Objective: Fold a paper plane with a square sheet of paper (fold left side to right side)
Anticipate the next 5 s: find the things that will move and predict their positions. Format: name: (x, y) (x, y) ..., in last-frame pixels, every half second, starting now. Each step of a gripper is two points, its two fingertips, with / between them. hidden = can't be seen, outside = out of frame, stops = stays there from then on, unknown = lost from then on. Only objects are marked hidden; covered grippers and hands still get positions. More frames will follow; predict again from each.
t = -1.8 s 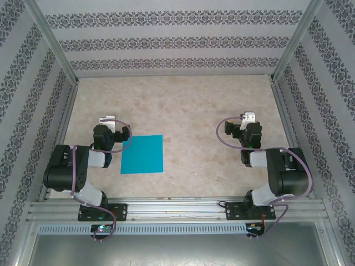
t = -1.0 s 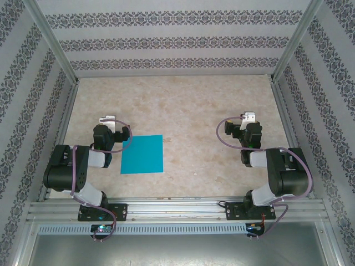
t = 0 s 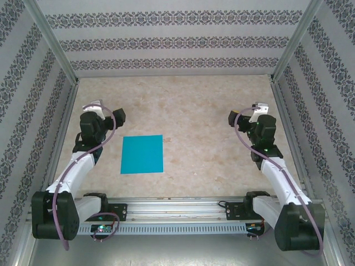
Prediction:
turquoise paper sheet: (142, 154) (155, 149) (168, 144) (177, 141) (179, 141) (180, 140) (181, 139) (182, 136) (185, 131) (188, 125) (186, 124)
robot's left gripper: (102, 114)/(120, 110) (135, 151)/(145, 148) (151, 152)/(159, 149) (176, 144)/(183, 141) (166, 145)/(172, 143) (166, 148)/(171, 146) (167, 148)/(172, 146) (169, 147)/(174, 145) (152, 133)/(163, 129) (156, 123)/(163, 126) (171, 122)/(174, 127)
robot's right gripper: (234, 112)/(253, 114) (214, 134)/(230, 139) (214, 136)/(230, 141) (214, 135)/(231, 139) (192, 129)/(210, 128) (183, 131)/(200, 129) (183, 133)/(199, 131) (180, 138)/(189, 137) (182, 133)/(187, 133) (191, 119)/(193, 119) (184, 125)/(185, 123)

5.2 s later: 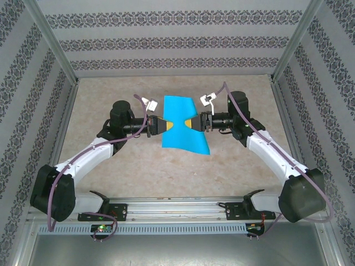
turquoise paper sheet: (184, 125) (185, 131) (179, 147) (182, 146) (184, 145) (185, 145) stops
robot's left gripper: (173, 125)/(173, 125) (172, 132)/(172, 132) (166, 147)/(166, 147) (165, 147)/(168, 146) (170, 142)/(176, 140) (178, 144)/(184, 142) (181, 142)/(181, 142) (181, 143)/(181, 143) (177, 141)/(182, 140) (173, 143)/(180, 142) (177, 145)/(184, 144)
robot's right gripper: (185, 123)/(187, 122) (196, 119)/(206, 120) (194, 135)/(198, 137) (197, 146)/(199, 147) (196, 146)/(197, 147) (196, 147)/(196, 147) (193, 137)/(200, 139) (186, 139)/(191, 142) (189, 140)/(189, 141) (193, 143)/(193, 144) (194, 145)/(195, 145)

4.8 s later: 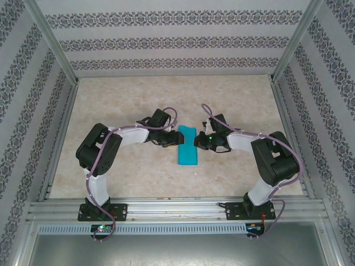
robot's right gripper: (194, 145)/(194, 145) (194, 145)/(195, 145) (197, 136)/(204, 138) (200, 136)/(212, 141) (199, 139)/(211, 145) stops

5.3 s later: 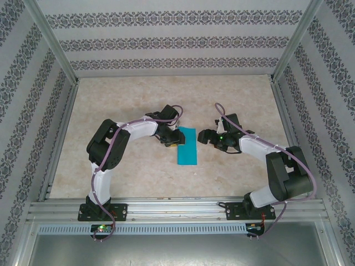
robot's left gripper: (177, 146)/(183, 145) (177, 146)/(183, 145) (177, 146)/(183, 145) (177, 146)/(183, 145) (177, 146)/(184, 144) (178, 141)/(180, 141) (185, 146)/(185, 146) (182, 149)/(182, 149) (173, 146)/(173, 146) (183, 148)/(184, 148) (183, 150)/(183, 150)
robot's right gripper: (199, 139)/(212, 144) (197, 142)/(203, 145) (192, 145)/(193, 146) (193, 149)/(193, 149) stops

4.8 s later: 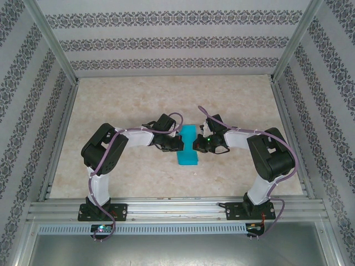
robot's left gripper: (183, 150)/(183, 150) (183, 150)/(183, 150) (183, 150)/(183, 150) (183, 151)/(183, 151) (179, 157)/(180, 157) (178, 164)/(178, 164) (178, 167)/(178, 167) (176, 170)/(176, 170) (180, 160)/(181, 160) (181, 162)/(181, 162) (175, 170)/(175, 170)
robot's right gripper: (193, 149)/(194, 149) (192, 145)/(192, 145) (185, 138)/(185, 138) (186, 141)/(186, 141) stops

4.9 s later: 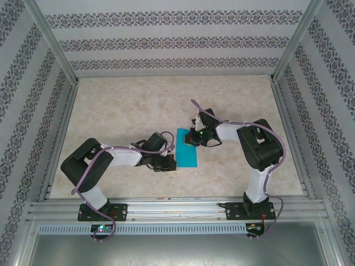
robot's left gripper: (176, 170)/(176, 170) (179, 148)/(179, 148) (179, 152)/(179, 152) (181, 153)/(181, 153) (181, 153)/(181, 153) (182, 150)/(182, 150) (183, 148)/(184, 148) (183, 148)/(183, 148) (178, 140)/(179, 140) (169, 131)/(170, 130) (179, 135)/(180, 135)
robot's right gripper: (185, 143)/(185, 143) (185, 143)/(185, 143) (185, 142)/(186, 142) (188, 136)/(188, 136) (189, 156)/(189, 156) (190, 160)/(190, 160) (190, 160)/(191, 160) (192, 159)/(192, 159) (192, 156)/(192, 156) (191, 157)/(192, 157) (190, 158)/(190, 158)

